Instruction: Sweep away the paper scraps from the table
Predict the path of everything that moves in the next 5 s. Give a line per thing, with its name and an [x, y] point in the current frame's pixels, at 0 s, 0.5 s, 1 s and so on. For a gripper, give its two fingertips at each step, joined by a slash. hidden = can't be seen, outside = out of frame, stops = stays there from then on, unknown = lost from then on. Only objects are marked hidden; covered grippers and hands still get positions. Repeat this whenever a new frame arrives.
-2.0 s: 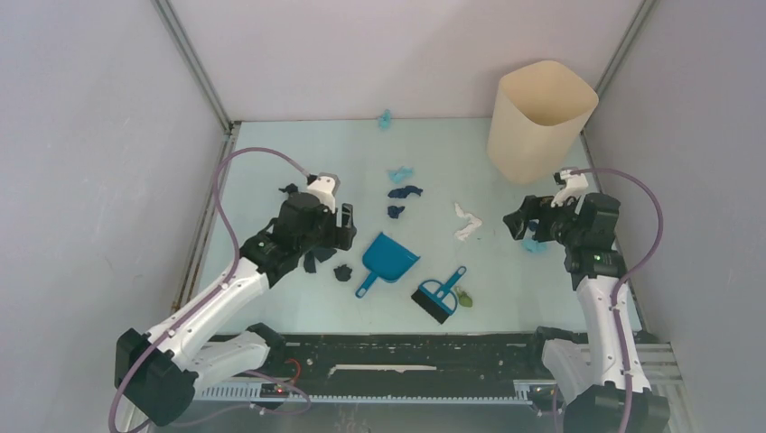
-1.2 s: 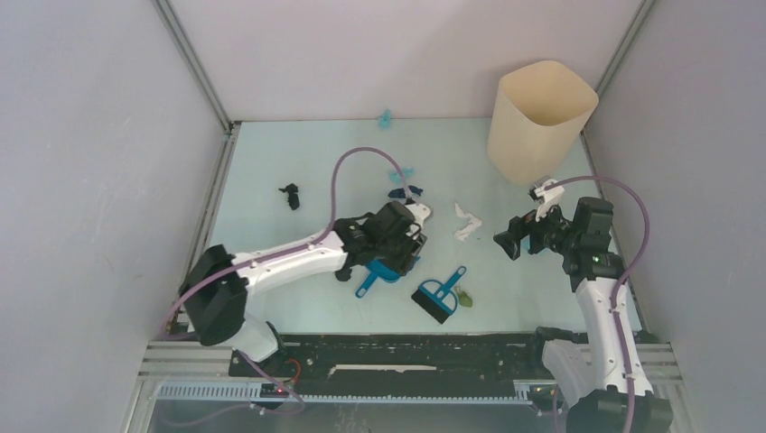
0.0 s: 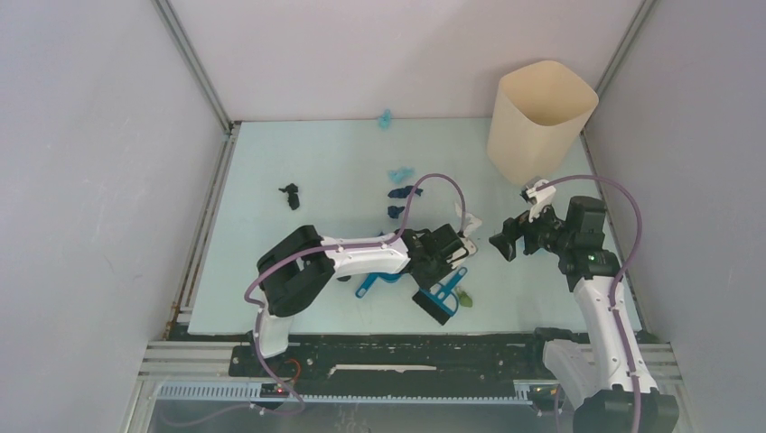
blue hand brush: [439, 298] [431, 290] [418, 302] [423, 304] [423, 297] [424, 296] [425, 297] [425, 297] [425, 296] [448, 257] [458, 238]
robot's left gripper: [428, 283]/[430, 286] [418, 272]/[418, 272] [410, 281]/[410, 281] [413, 279]/[413, 279] [411, 271]/[411, 271] [412, 272]/[412, 272] [413, 274]/[413, 274] [414, 275]/[414, 275] [414, 275]/[414, 275] [392, 244]/[411, 271] [345, 265]/[371, 277]
robot's right gripper: [490, 238]/[515, 221] [485, 241]/[510, 223] [471, 252]/[486, 233] [453, 269]/[460, 255] [453, 274]/[458, 262] [445, 282]/[446, 270] [444, 278]/[445, 271] [444, 277]/[445, 273] [445, 276]/[445, 275] [471, 248]/[471, 248] [484, 233]/[484, 233]

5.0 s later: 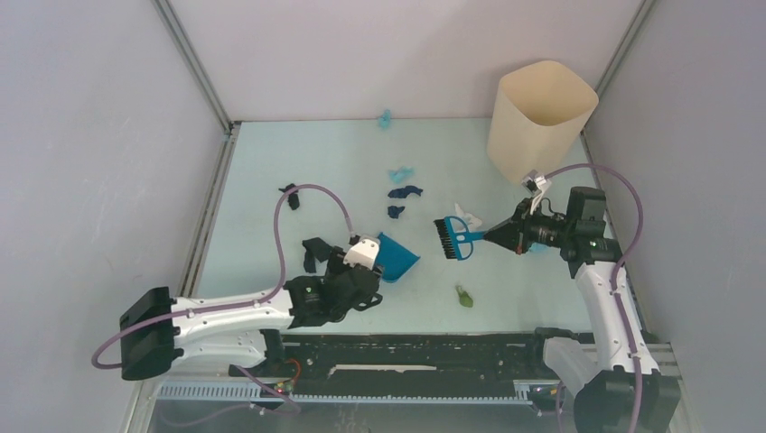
blue dustpan: [388, 261] [388, 261] [388, 261] [386, 260] [387, 247] [389, 220] [372, 213] [375, 211] [381, 217] [383, 221] [383, 225]
blue hand brush: [458, 237] [458, 237] [458, 238] [458, 238] [462, 237] [470, 250] [471, 285] [488, 235] [573, 251] hidden [557, 264]
green paper scrap: [464, 297] [464, 297] [464, 297] [464, 297] [464, 297] [464, 297] [467, 282] [478, 230] [488, 224] stops
robot's left gripper: [344, 267]/[369, 278] [355, 278]/[379, 289] [362, 280]/[379, 288] [363, 284]/[375, 289] [365, 286]/[370, 289] [363, 245]/[368, 248] [349, 241]/[354, 243] [352, 242]/[357, 245] [357, 247]/[361, 250] stops
robot's right gripper: [484, 233]/[484, 233] [484, 233]/[484, 233] [484, 233]/[484, 233] [484, 233]/[484, 233] [485, 233]/[485, 233] [490, 237]/[490, 237] [480, 281]/[480, 281] [483, 209]/[483, 209] [577, 244]/[577, 244] [614, 272]/[614, 272] [561, 251]/[561, 251]

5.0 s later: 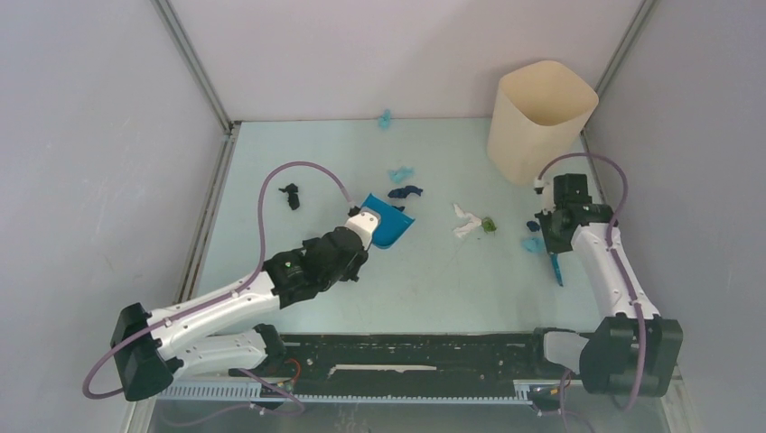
blue dustpan: [383, 225] [393, 237] [407, 267] [414, 297] [418, 294] [427, 289] [443, 281] [452, 279] [439, 276] [438, 271] [450, 266]
blue hand brush: [557, 264] [561, 244] [573, 244] [535, 235] [506, 251] [531, 224] [501, 239] [466, 276] [490, 212] [486, 218] [464, 258]
green paper scrap: [488, 224] [488, 224] [488, 224] [488, 224] [487, 225] [487, 225] [485, 227] [473, 242] [473, 239] [473, 239] hidden
light blue paper scrap: [533, 245] [515, 237] [515, 237] [512, 238] [471, 253] [468, 254] [468, 254] hidden hidden hidden hidden
dark blue paper scrap: [533, 225] [533, 225] [530, 225] [525, 226] [501, 242] [502, 242] [496, 247] [462, 283] [439, 283] [436, 280] hidden
robot's left gripper: [357, 253]/[361, 256] [363, 260]/[368, 263] [381, 288]/[384, 293] [385, 305]/[387, 310] [386, 305]/[389, 309] [396, 300]/[399, 304] [415, 291]/[419, 296] [424, 291]/[427, 296] [412, 294]/[416, 297] [407, 292]/[411, 295] [424, 282]/[428, 285]
robot's right gripper: [557, 250]/[557, 250] [568, 234]/[568, 234] [591, 232]/[591, 232] [538, 222]/[538, 222] [506, 250]/[506, 250] [529, 215]/[529, 215] [498, 230]/[498, 230] [479, 254]/[479, 254] [496, 206]/[496, 206] [485, 203]/[485, 203] [466, 232]/[466, 232]

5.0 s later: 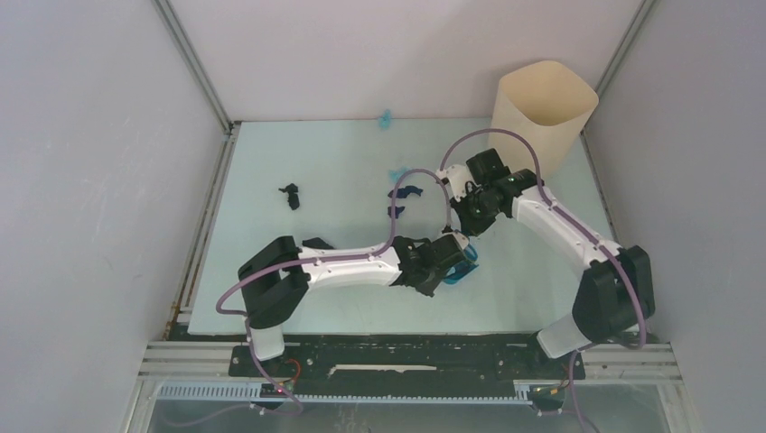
blue dustpan: [450, 266] [445, 263] [435, 260] [441, 270] [449, 279] [448, 275] [428, 280] [399, 290] [377, 310] [407, 297] [417, 284]
blue hand brush: [463, 258] [474, 249] [498, 235] [504, 234] [503, 233] [473, 243] [468, 241] [471, 234] [461, 242] [435, 274] [456, 270]
green paper scrap: hidden hidden [481, 246] [489, 246] [489, 247] hidden hidden hidden [397, 289] hidden hidden
white paper scrap: [456, 233] [445, 235] [426, 232] [433, 241] [442, 249] [441, 247] [436, 246] [434, 246] [433, 248] [415, 273] [422, 262]
robot's left gripper: [424, 282]/[428, 285] [412, 290]/[416, 293] [408, 282]/[412, 286] [430, 287]/[434, 291] [421, 298]/[425, 302] [424, 291]/[428, 294] [406, 293]/[410, 297] [366, 314]/[370, 317] [347, 336]/[352, 339] [379, 324]/[383, 327] [392, 312]/[396, 315]
robot's right gripper: [465, 233]/[465, 233] [490, 226]/[490, 226] [511, 225]/[511, 225] [518, 221]/[518, 221] [511, 224]/[511, 224] [478, 235]/[478, 235] [496, 218]/[496, 218] [481, 222]/[481, 222] [466, 228]/[466, 228] [440, 261]/[440, 261] [456, 257]/[456, 257]

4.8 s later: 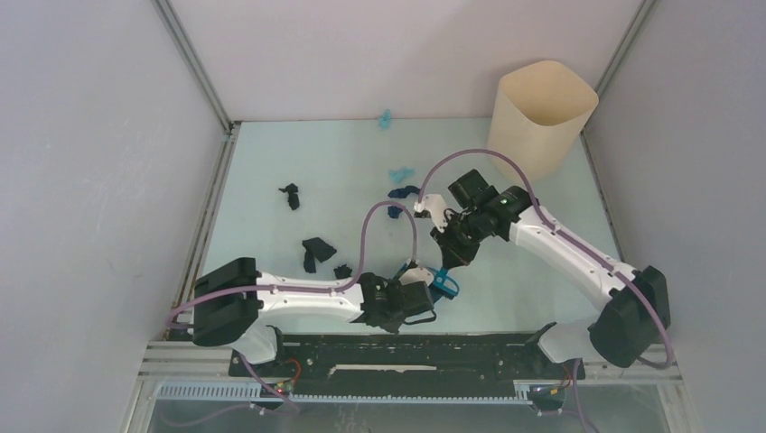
blue dustpan: [414, 291] [423, 270] [447, 232] [476, 175] [502, 117] [494, 80] [472, 96] [446, 164] [439, 238] [443, 265] [447, 265]
blue hand brush: [442, 280] [477, 257] [501, 257] [516, 253] [517, 249] [518, 248] [518, 246] [534, 202] [561, 120] [555, 100] [550, 114]
green paper scrap: hidden [418, 253] [433, 219] [455, 166] [478, 113] [470, 83] hidden hidden hidden hidden hidden
white paper scrap: [419, 269] [429, 248] [449, 206] [473, 146] [497, 91] [486, 60] [459, 72] [435, 135] [432, 207] [438, 237] [442, 237]
dark blue paper scrap: hidden hidden hidden [475, 216] hidden [488, 63] [482, 100] [458, 170] [448, 245] [452, 274] [457, 274]
robot's left gripper: [388, 316]/[393, 320] [393, 297]/[397, 301] [414, 269]/[418, 272] [445, 207]/[450, 210] [471, 152]/[476, 155] [486, 122]/[491, 124] [454, 123]/[459, 124] [428, 188]/[433, 190] [408, 273]/[412, 276] [415, 294]/[419, 297] [421, 292]/[425, 296]
robot's right gripper: [446, 265]/[446, 265] [487, 243]/[487, 243] [520, 244]/[520, 244] [533, 246]/[533, 246] [534, 246]/[534, 246] [534, 244]/[534, 244] [535, 244]/[535, 244] [545, 222]/[545, 222] [599, 101]/[599, 101] [564, 97]/[564, 97] [558, 116]/[558, 116]

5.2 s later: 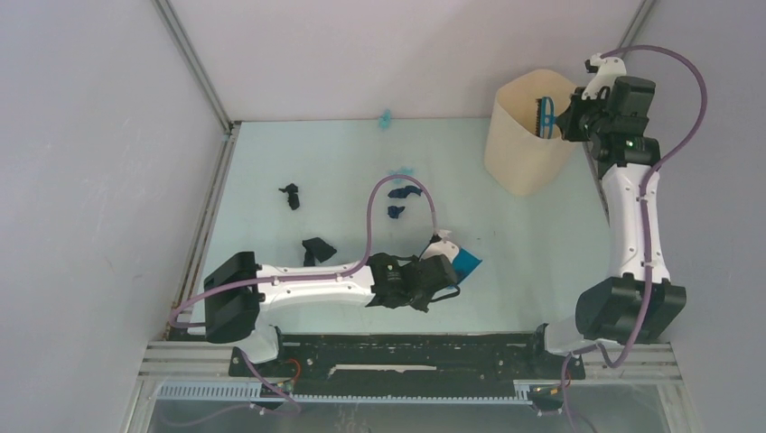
blue dustpan: [449, 264] [449, 266] [448, 262] [459, 219] [468, 162] [485, 129] [510, 93] [518, 105] [516, 111] [503, 92] [482, 61]
blue hand brush: [548, 118] [541, 133] [540, 145] [579, 155] [551, 244] [528, 248] [523, 244] stops
cream waste bin: [536, 130] [534, 143] [533, 154] stops
green paper scrap: hidden hidden hidden [436, 214] [442, 158] [462, 129] [486, 98] [505, 111] hidden hidden hidden
white paper scrap: [443, 237] [443, 238] [443, 235] [458, 192] [464, 130] [483, 102] [512, 77] [540, 109] hidden hidden hidden
light blue paper scrap: hidden hidden hidden hidden hidden hidden [497, 110] [511, 122] hidden hidden hidden
robot's left gripper: [421, 293]/[425, 296] [421, 294]/[426, 298] [417, 294]/[421, 297] [428, 252]/[433, 255] [442, 195]/[448, 198] [457, 166]/[462, 169] [478, 130]/[483, 133] [481, 128]/[483, 132] [480, 127]/[481, 130] [474, 114]/[477, 117] [435, 123]/[441, 126]
robot's right gripper: [561, 120]/[561, 120] [554, 135]/[554, 135] [553, 146]/[553, 146] [603, 160]/[603, 160] [565, 250]/[565, 250] [542, 255]/[542, 255] [538, 250]/[538, 250] stops

